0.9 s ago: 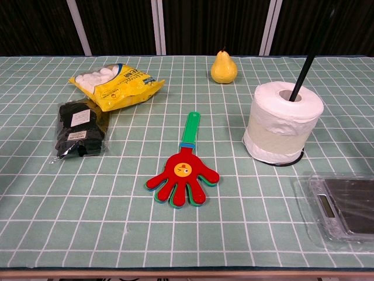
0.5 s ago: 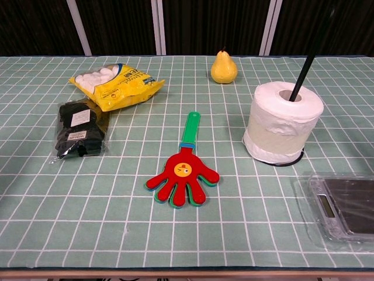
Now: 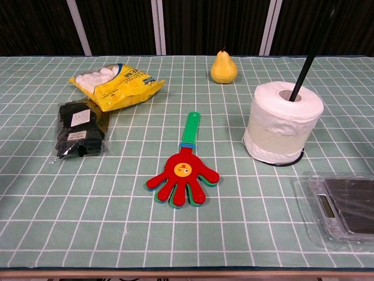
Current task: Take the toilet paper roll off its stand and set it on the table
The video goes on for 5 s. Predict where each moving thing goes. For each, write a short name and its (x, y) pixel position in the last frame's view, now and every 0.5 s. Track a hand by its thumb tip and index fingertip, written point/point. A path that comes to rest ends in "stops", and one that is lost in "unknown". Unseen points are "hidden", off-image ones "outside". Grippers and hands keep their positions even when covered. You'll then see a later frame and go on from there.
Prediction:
white toilet paper roll: (282, 122) (282, 122) (282, 122) (282, 122) (282, 122) (280, 121) (273, 120) (268, 120) (264, 119) (266, 115) (284, 83)
black wire roll stand: (291, 102) (291, 102) (291, 102) (291, 102) (291, 102) (290, 102) (282, 100) (277, 100) (273, 99) (271, 98) (275, 95)
black five-fingered robot hand: outside outside outside (323, 138)/(340, 91) (296, 138)/(316, 94) (281, 135)/(301, 94) (268, 132)/(287, 93) (260, 134)/(275, 98) (257, 132)/(268, 98) (258, 124)/(271, 91) (276, 92)/(292, 60)

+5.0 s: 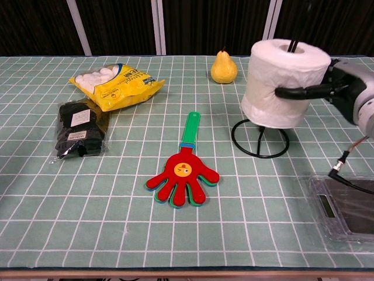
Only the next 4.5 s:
white toilet paper roll: (284, 83) (342, 0) hidden (373, 28) (369, 81) (353, 108) (344, 120) (345, 124) (348, 126) (348, 126)
black wire roll stand: (275, 95) (298, 87) (299, 90) stops
black five-fingered robot hand: (276, 92)/(292, 60) outside outside outside outside (344, 126)/(359, 93) (343, 131)/(359, 97) (348, 140)/(366, 102) outside outside

